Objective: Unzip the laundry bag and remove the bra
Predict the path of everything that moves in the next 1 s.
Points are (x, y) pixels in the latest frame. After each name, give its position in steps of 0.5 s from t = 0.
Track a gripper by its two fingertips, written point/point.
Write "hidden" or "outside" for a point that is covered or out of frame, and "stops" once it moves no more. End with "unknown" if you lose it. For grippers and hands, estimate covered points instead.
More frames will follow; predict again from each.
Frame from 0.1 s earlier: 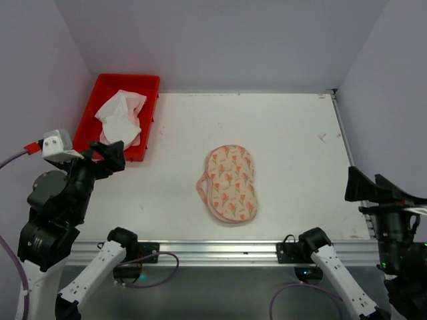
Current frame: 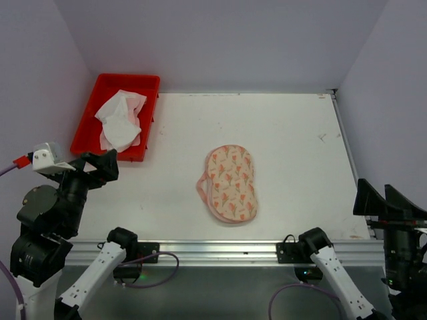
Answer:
robot's left gripper: (86, 157)/(114, 149) (80, 177)/(107, 169) (94, 178)/(119, 171)
robot's right gripper: (363, 177)/(386, 182) (346, 187)/(372, 189) (340, 187)/(366, 188)

